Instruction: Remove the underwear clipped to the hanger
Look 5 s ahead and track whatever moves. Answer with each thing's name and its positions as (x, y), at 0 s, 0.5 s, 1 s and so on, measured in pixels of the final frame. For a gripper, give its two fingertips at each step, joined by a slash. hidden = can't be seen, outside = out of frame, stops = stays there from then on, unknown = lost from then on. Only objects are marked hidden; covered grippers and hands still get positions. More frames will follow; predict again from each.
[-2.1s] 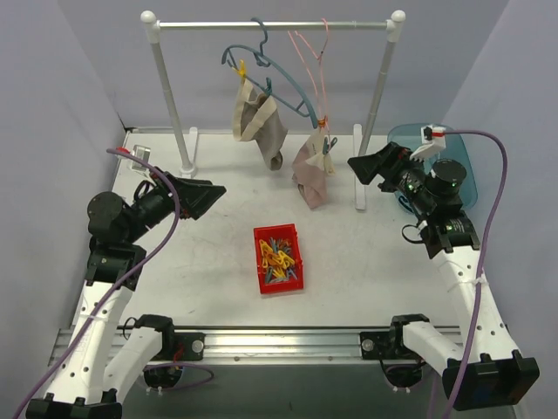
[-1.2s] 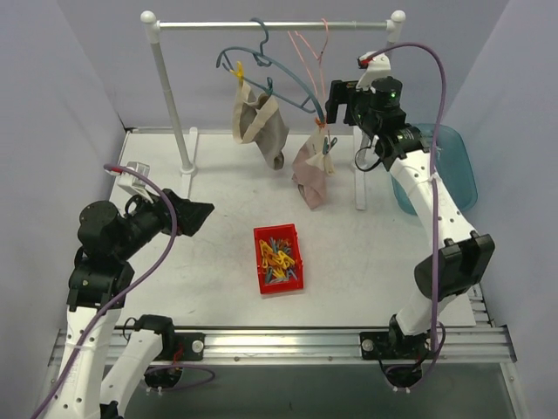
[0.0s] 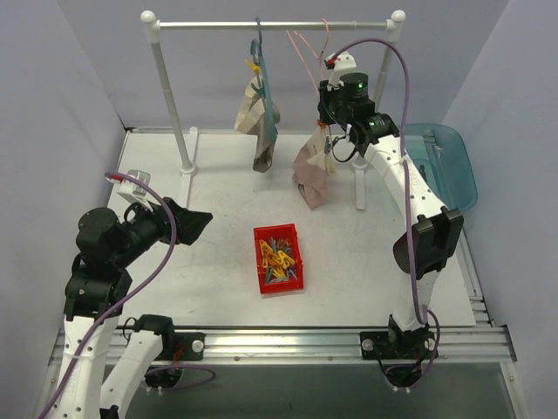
pink wire hanger: (314, 74) (317, 70) (322, 63) (331, 100) (343, 145) (336, 170) (335, 176) stops
pink underwear: (312, 168) (316, 168) (331, 178) (328, 206) (335, 236) (338, 263) (339, 269) (339, 270) (339, 270) (338, 268) (338, 263)
orange clothespin: (322, 123) (326, 124) (329, 131) (336, 165) (343, 206) (340, 236) (343, 245) (344, 247) (342, 244) (338, 234) (336, 219)
teal clothespin: (329, 145) (331, 142) (336, 134) (342, 170) (350, 212) (351, 240) (352, 250) stops
blue plastic hanger: (263, 78) (258, 79) (254, 77) (253, 75) (252, 74) (251, 74) (253, 75) (254, 76) (256, 77) (257, 78) (261, 79)
yellow clothespin: (254, 67) (264, 66) (271, 66) (276, 67) (280, 70) (277, 69) (274, 66) (271, 65) (268, 65) (264, 65) (259, 65)
robot's left gripper: (188, 209)/(211, 213) (188, 209)/(211, 213) (189, 210)/(211, 214) (195, 205)/(216, 211) (247, 211)/(261, 227) (291, 213)/(305, 233) (320, 224)/(335, 246) (332, 224)/(348, 249) (336, 231)/(348, 250) (331, 225)/(337, 232) (313, 203)/(335, 219)
robot's right gripper: (319, 108)/(323, 107) (323, 103)/(326, 103) (327, 90)/(330, 89) (335, 133)/(338, 133) (348, 170)/(350, 170) (341, 202)/(343, 202) (341, 211)/(344, 211) stops

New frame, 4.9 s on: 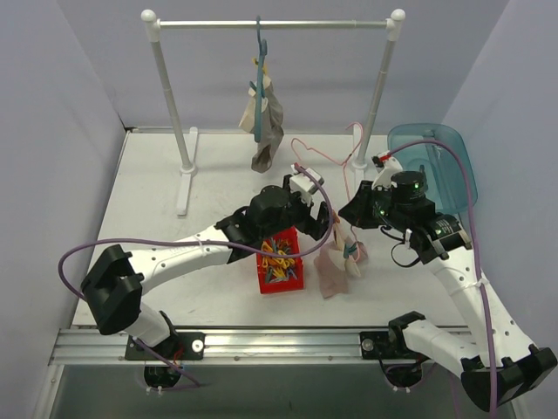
pink wire hanger: (335, 179) (341, 181) (343, 181) (341, 181) (341, 181) (341, 181) (343, 181) (346, 180) (347, 181) (347, 178) (345, 176)
orange clothespin: (335, 219) (338, 218) (341, 217) (340, 217) (339, 216) (340, 217) (340, 219) (337, 217) (331, 219) (284, 240) (284, 244)
blue plastic hanger: (261, 79) (262, 79) (264, 78) (266, 77) (267, 76) (268, 75) stops
yellow clothespin: (260, 65) (255, 65) (253, 67) (250, 66) (248, 67) (245, 68) (242, 69) stops
teal clothespin: (256, 89) (257, 89) (260, 88) (262, 88) (264, 87) (265, 86) stops
robot's left gripper: (313, 201)/(335, 219) (307, 206)/(332, 209) (317, 214)/(342, 208) (318, 218)/(342, 210) (318, 212)/(341, 202) (330, 215)/(354, 205) (337, 219)/(345, 216) (333, 216)/(339, 214) (327, 217)/(332, 215) (279, 233)/(286, 233) (277, 235)/(304, 239)
robot's right gripper: (340, 212)/(342, 212) (346, 213)/(349, 213) (349, 214)/(351, 214) (347, 213)/(349, 213) (346, 213)/(349, 213) (347, 213)/(349, 213) (348, 213)/(351, 213) (349, 212)/(352, 212) (351, 211)/(354, 211) (351, 210)/(354, 210) (350, 207)/(352, 207)

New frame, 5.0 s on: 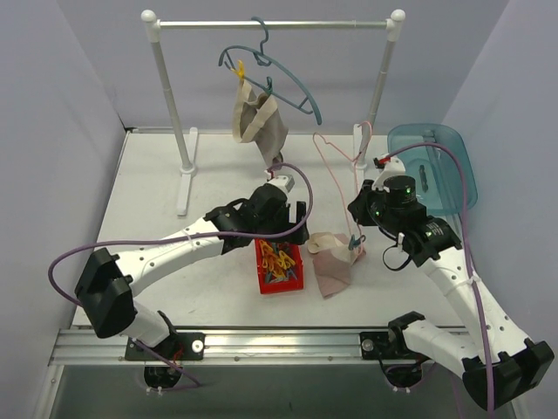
pink underwear: (335, 261) (335, 261) (335, 261) (335, 261) (335, 261) (335, 261) (335, 261) (335, 261) (335, 258) (329, 247) (324, 235)
teal clothespin: (356, 242) (353, 240) (352, 240) (352, 240) (352, 239) (350, 235) (350, 231) (349, 233) (350, 230) (339, 212) (329, 194)
robot's left gripper: (280, 233)/(307, 236) (323, 231)/(343, 245) (335, 225)/(352, 249) (342, 228)/(356, 249) (352, 235)/(355, 240) (349, 236)/(351, 240) (331, 220)/(350, 242) (332, 217)/(351, 238) (353, 233)/(354, 235) (318, 193)/(320, 195) (325, 188)/(330, 192)

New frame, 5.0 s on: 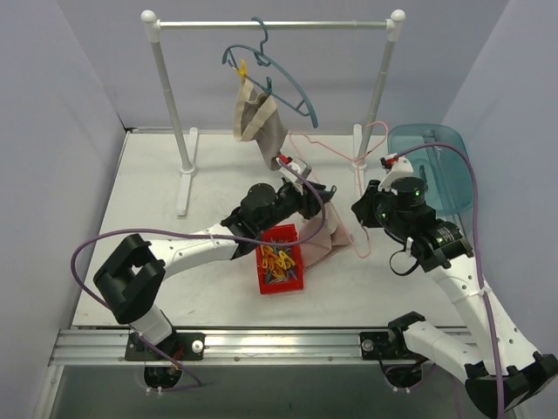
pink wire hanger: (345, 175) (369, 168) (359, 168) (324, 199) stops
pink underwear: (323, 234) (345, 230) (363, 225) (345, 235) (346, 234) (346, 234) (346, 234) (346, 234) (345, 234) (344, 234) (341, 236)
teal clothespin: (328, 193) (365, 186) (357, 183) (322, 206) hidden hidden hidden hidden hidden hidden hidden
robot's left gripper: (326, 188)/(333, 193) (334, 189)/(347, 198) (312, 195)/(327, 203) (292, 209)/(316, 213) (301, 198)/(327, 198) (292, 206)/(318, 203) (297, 204)/(321, 196) (298, 210)/(319, 203) (303, 209)/(311, 207) (301, 207)/(309, 205) (306, 201)/(313, 200)
robot's right gripper: (354, 206)/(357, 206) (378, 193)/(381, 193) (354, 198)/(357, 197) (332, 215)/(335, 215) (331, 215)/(333, 215) (329, 218)/(332, 217) (330, 216)/(332, 216) (330, 216)/(333, 216) (331, 216)/(334, 215) stops

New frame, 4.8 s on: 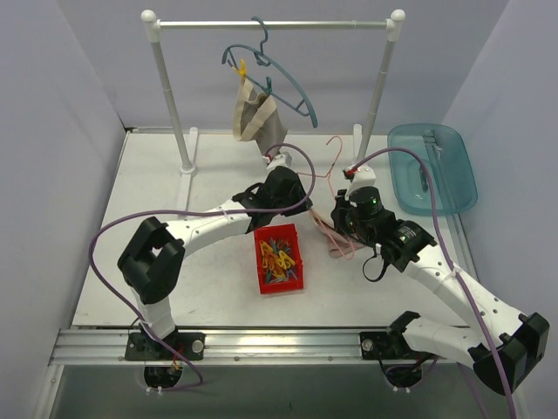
pink wire hanger: (323, 196) (324, 199) (335, 192) (345, 185) (354, 149) (349, 97) (343, 74) (350, 77) (352, 81) stops
robot's left gripper: (304, 205)/(311, 203) (316, 189)/(323, 187) (293, 207)/(300, 207) (264, 265)/(287, 271) (253, 242)/(280, 246) (237, 225)/(264, 226) (237, 227)/(264, 229) (236, 227)/(263, 228) (234, 228)/(260, 228) (237, 232)/(262, 231) (236, 234)/(262, 233)
robot's right gripper: (332, 214)/(335, 214) (334, 216)/(337, 216) (351, 206)/(354, 206) (351, 206)/(354, 206) (356, 178)/(359, 178) (363, 121)/(366, 120) (359, 96)/(363, 95) (354, 101)/(372, 98) (387, 152)/(424, 165) (345, 213)/(374, 226) (345, 224)/(350, 226)

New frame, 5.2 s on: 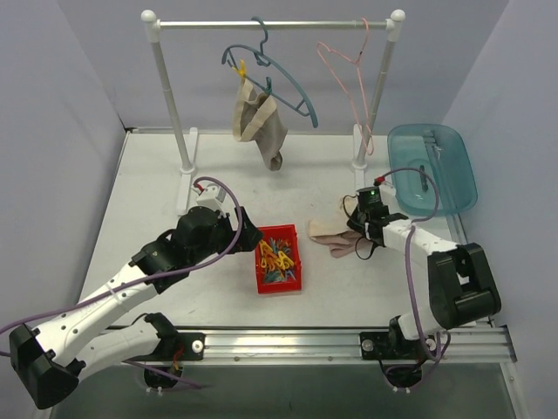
pink underwear: (344, 230) (433, 158) (426, 178) stops
blue plastic hanger: (269, 73) (269, 73) (269, 73) (269, 73) (269, 73) (265, 72) (263, 63) (271, 61) (281, 105) (326, 122) (297, 179)
grey underwear: (260, 122) (260, 122) (260, 122) (260, 122) (260, 122) (258, 121) (258, 109) (262, 113) (273, 151) (323, 160) (307, 191)
yellow clothespin: (241, 69) (241, 69) (241, 69) (241, 69) (241, 69) (245, 66) (245, 56) (248, 58) (254, 103) (293, 112) (270, 181)
teal clothespin: (268, 86) (268, 86) (268, 86) (268, 86) (268, 86) (263, 86) (264, 76) (271, 74) (278, 118) (314, 134) hidden
robot's left gripper: (236, 234)/(262, 233) (236, 233)/(262, 232) (237, 232)/(262, 231) (230, 228)/(255, 226) (227, 228)/(251, 227) (225, 228)/(249, 226) (223, 227)/(247, 225) (222, 227)/(246, 225) (224, 225)/(248, 222) (230, 217)/(254, 214) (240, 223)/(263, 217)
robot's right gripper: (352, 221)/(354, 222) (461, 129)/(462, 131) (429, 143)/(446, 166) (445, 80)/(478, 96) (297, 125)/(324, 106) (270, 121)/(289, 107) (286, 112)/(289, 110) (290, 96)/(294, 94) (301, 143)/(304, 141) (357, 170)/(361, 169) (306, 230)/(309, 228)

